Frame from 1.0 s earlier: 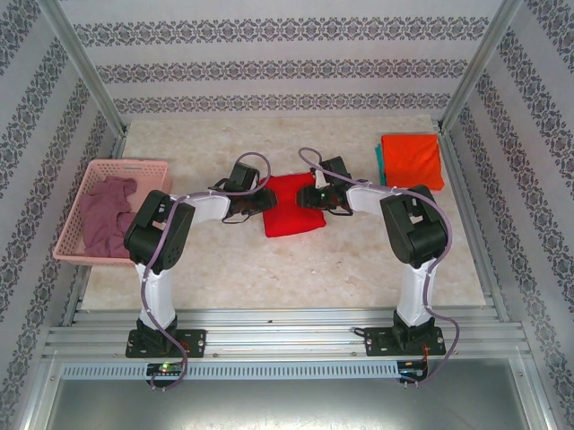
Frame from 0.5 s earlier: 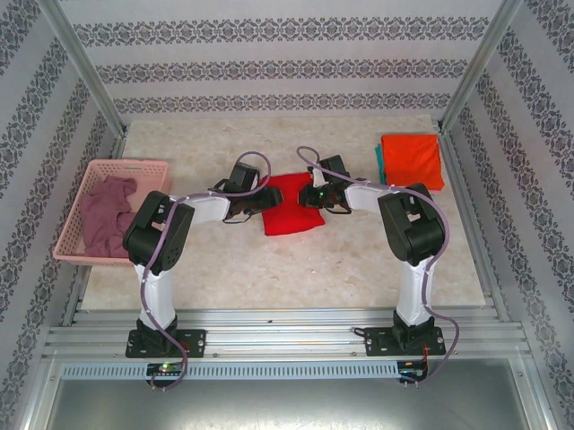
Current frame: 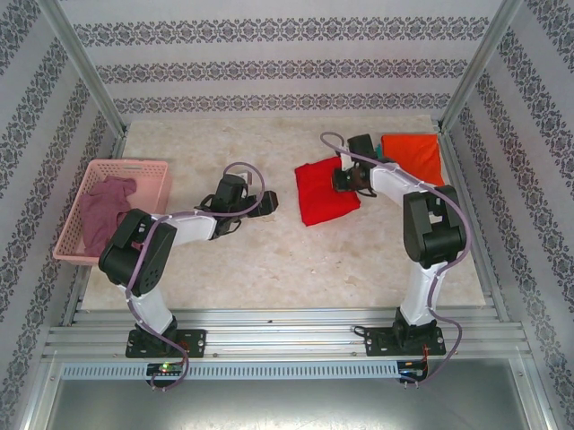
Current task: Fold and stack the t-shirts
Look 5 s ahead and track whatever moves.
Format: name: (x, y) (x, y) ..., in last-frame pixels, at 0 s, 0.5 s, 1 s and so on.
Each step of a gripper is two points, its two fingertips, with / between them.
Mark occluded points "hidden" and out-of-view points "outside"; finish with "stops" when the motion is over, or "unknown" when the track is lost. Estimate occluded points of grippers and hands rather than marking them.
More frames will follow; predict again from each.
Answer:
folded red t-shirt: (326, 190) (351, 173) (383, 153) (394, 143) (402, 146) (407, 149) (412, 151) stops
robot's left gripper: (247, 202)/(273, 199) (249, 199)/(274, 198) (251, 198)/(276, 198) (252, 199)/(277, 199) (252, 200)/(277, 200) (253, 199)/(278, 199) (254, 199)/(278, 199) (255, 199)/(279, 199) (256, 198)/(280, 197) (251, 198)/(275, 199) (190, 192)/(220, 191)
robot's right gripper: (336, 183)/(337, 183) (355, 158)/(357, 158) (385, 140)/(387, 139) (398, 128)/(400, 128) (408, 133)/(410, 133) (417, 139)/(419, 139) (427, 146)/(429, 146) (421, 146)/(449, 144) (403, 141)/(432, 145) (400, 150)/(429, 155) (376, 192)/(407, 193)

